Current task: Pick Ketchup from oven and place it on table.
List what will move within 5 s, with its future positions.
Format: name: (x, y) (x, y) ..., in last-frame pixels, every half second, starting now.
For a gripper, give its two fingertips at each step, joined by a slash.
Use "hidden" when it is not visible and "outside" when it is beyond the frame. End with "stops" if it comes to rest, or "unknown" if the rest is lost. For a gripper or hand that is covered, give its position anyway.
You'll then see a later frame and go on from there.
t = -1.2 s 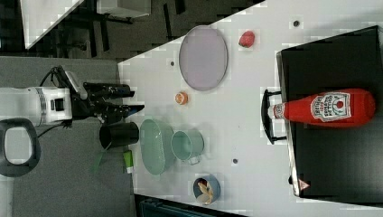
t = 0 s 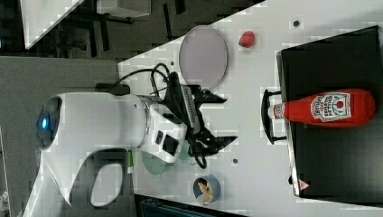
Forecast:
red plush ketchup bottle: (331, 108) (331, 109) (328, 108) (292, 100) (257, 91) (221, 83) (189, 97) (176, 109) (213, 113) (221, 112) (224, 112)
black robot gripper: (227, 100)/(237, 138) (288, 103)/(290, 146) (341, 105)/(337, 153) (310, 91)/(306, 134) (278, 77)/(275, 116) (247, 65)/(244, 99) (201, 83)/(206, 105) (179, 97)/(188, 111) (216, 102)/(226, 118) (218, 100)/(229, 118) (200, 93)/(213, 114)

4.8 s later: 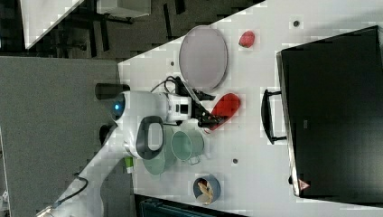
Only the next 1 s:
black robot gripper: (215, 98)/(227, 118) (176, 88)/(190, 110) (137, 79)/(151, 104)

